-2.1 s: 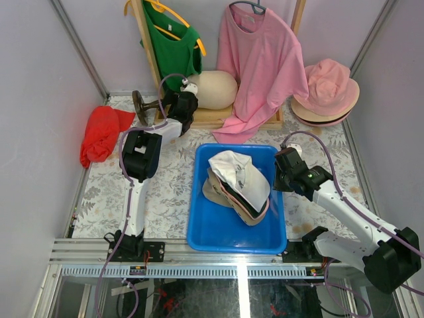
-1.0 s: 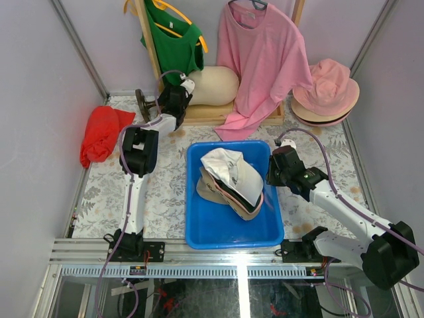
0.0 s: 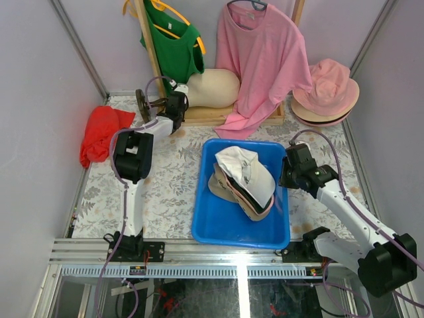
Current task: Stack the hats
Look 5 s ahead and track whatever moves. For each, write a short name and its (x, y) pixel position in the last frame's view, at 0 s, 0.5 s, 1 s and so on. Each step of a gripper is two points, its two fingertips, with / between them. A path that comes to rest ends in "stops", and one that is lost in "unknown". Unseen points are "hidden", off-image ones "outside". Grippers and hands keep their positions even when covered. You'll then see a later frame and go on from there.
blue plastic bin: (243, 193) (250, 179) (254, 170) stops
mannequin head on stand: (197, 93) (197, 93) (197, 93) (197, 93) (197, 93) (197, 92) (197, 92) (191, 98) (187, 103) (188, 104) (195, 103)
white baseball cap: (247, 174) (258, 160) (262, 153) stops
stack of tan, pink and green caps: (241, 187) (251, 173) (255, 164) stops
robot's left gripper: (175, 113)/(176, 113) (174, 112)/(176, 112) (161, 111)/(176, 105) (139, 118)/(152, 106) (134, 117)/(146, 104) (138, 111)/(147, 100) (145, 113)/(150, 110) (143, 123)/(147, 119) (141, 133)/(145, 129) (143, 136)/(147, 132) (149, 139)/(153, 134)
robot's right gripper: (280, 181)/(284, 182) (290, 171)/(295, 171) (290, 148)/(306, 152) (271, 138)/(288, 141) (248, 129)/(264, 130) (242, 127)/(257, 128) (238, 128)/(252, 129) (236, 129)/(251, 129) (234, 129)/(248, 129) (235, 130)/(249, 130) (238, 128)/(252, 128)

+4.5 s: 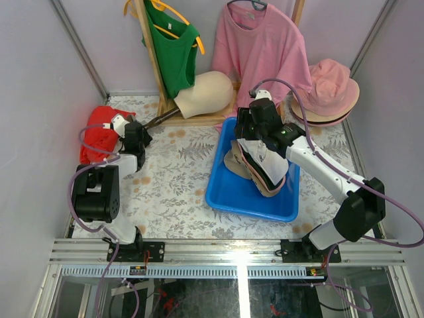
mannequin head on stand: (187, 104) (195, 103) (202, 102) (204, 102) (204, 102) (199, 103) (196, 109) (196, 113) (205, 117) (213, 122) (209, 118)
robot's left gripper: (143, 136)/(147, 132) (149, 139)/(153, 134) (158, 142)/(161, 138) (167, 146)/(169, 142) (178, 154)/(180, 151) (190, 162)/(191, 159) (191, 168)/(192, 165) (193, 168)/(194, 165) (196, 168)/(198, 165) (202, 169)/(203, 166) (203, 170)/(205, 167)
robot's right gripper: (235, 130)/(249, 130) (238, 129)/(252, 128) (249, 118)/(265, 119) (261, 110)/(277, 113) (261, 102)/(277, 105) (260, 100)/(275, 102) (257, 98)/(273, 100) (248, 96)/(263, 98) (232, 90)/(245, 92) (227, 86)/(238, 90) (220, 87)/(231, 91)

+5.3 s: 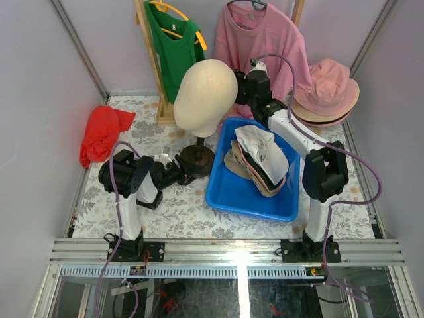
mannequin head on stand: (203, 114) (196, 113) (195, 115) (192, 116) (188, 121) stops
robot's left gripper: (202, 173)/(205, 167) (199, 178)/(203, 171) (197, 180)/(202, 173) (196, 181)/(203, 172) (193, 186)/(200, 173) (180, 201)/(189, 186) (177, 196)/(184, 185) (178, 193)/(185, 183) (179, 191)/(187, 181) (180, 188)/(187, 178) (180, 187)/(187, 177)
robot's right gripper: (219, 88)/(229, 92) (216, 89)/(227, 93) (215, 87)/(226, 92) (214, 86)/(224, 90) (213, 86)/(223, 90) (215, 90)/(226, 94) (236, 98)/(249, 101) (248, 137)/(261, 140) (247, 148)/(261, 152) (245, 146)/(252, 148) (254, 142)/(254, 142)

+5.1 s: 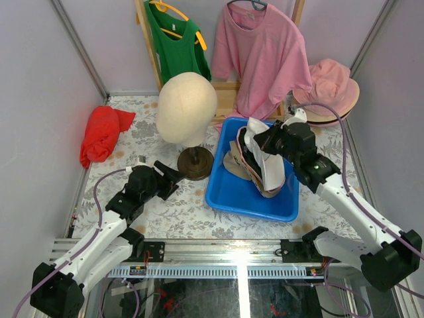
white baseball cap: (266, 152) (261, 118) (241, 63) (210, 35) (206, 37) (202, 40) (198, 41) (193, 37) (189, 54) (184, 78) (184, 80)
robot's left gripper: (182, 185)/(188, 176) (192, 167)/(197, 158) (208, 137)/(206, 126) (214, 111)/(201, 97) (210, 93)/(193, 77) (175, 77)/(166, 72) (160, 75)/(155, 71) (171, 74)/(167, 71) (160, 68)/(160, 68) (160, 99)/(160, 99) (156, 101)/(156, 101)
robot's right gripper: (255, 136)/(255, 136) (261, 99)/(261, 99) (248, 39)/(248, 39) (219, 0)/(219, 0) (195, 2)/(195, 2) (201, 22)/(201, 22) (213, 27)/(213, 27) (213, 32)/(213, 32) (216, 47)/(216, 47) (209, 86)/(209, 86) (230, 88)/(229, 94)

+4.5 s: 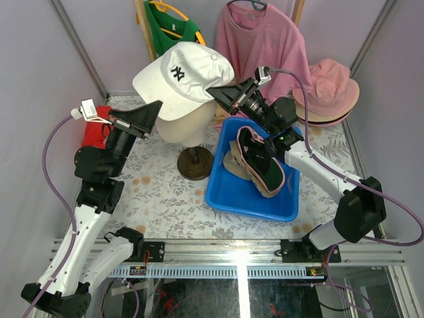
white baseball cap: (184, 79) (184, 80) (185, 81) (189, 84) (188, 92) (186, 95) (183, 97) (182, 95) (185, 85) (187, 76) (188, 80)
robot's left gripper: (160, 100)/(160, 100) (155, 101)/(155, 101) (155, 97)/(155, 97) (157, 100)/(157, 100) (156, 108)/(156, 108) (153, 116)/(153, 116) (151, 120)/(151, 120) (152, 122)/(152, 122) (148, 111)/(148, 111) (143, 91)/(143, 91) (153, 94)/(153, 94)
robot's right gripper: (209, 88)/(209, 88) (231, 88)/(230, 94) (244, 82)/(243, 88) (242, 66)/(243, 74) (237, 65)/(238, 76) (235, 64)/(236, 76) (235, 64)/(235, 75) (234, 66)/(234, 78) (234, 65)/(234, 77) (234, 61)/(235, 72) (234, 60)/(235, 72)

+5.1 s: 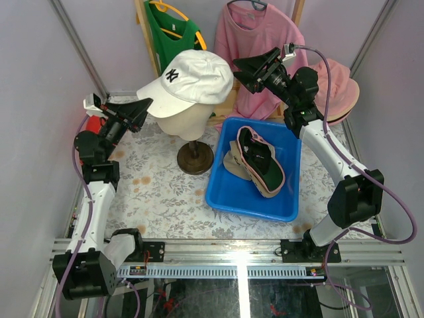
white baseball cap: (187, 82) (182, 91) (182, 97) (181, 90) (184, 87) (182, 91) stops
robot's left gripper: (151, 98)/(151, 98) (146, 108)/(146, 108) (147, 119)/(147, 119) (144, 111)/(144, 111) (146, 102)/(146, 102) (146, 109)/(146, 109) (143, 112)/(143, 112) (146, 114)/(142, 111) (147, 117)/(138, 109) (144, 130)/(136, 120) (141, 143)/(136, 133)
robot's right gripper: (234, 60)/(235, 72) (234, 61)/(235, 73) (233, 63)/(235, 75) (233, 66)/(235, 77) (233, 65)/(235, 76) (233, 65)/(235, 76) (233, 64)/(235, 76) (233, 66)/(235, 77) (234, 72)/(238, 82) (245, 114)/(258, 120) (245, 149)/(262, 150)

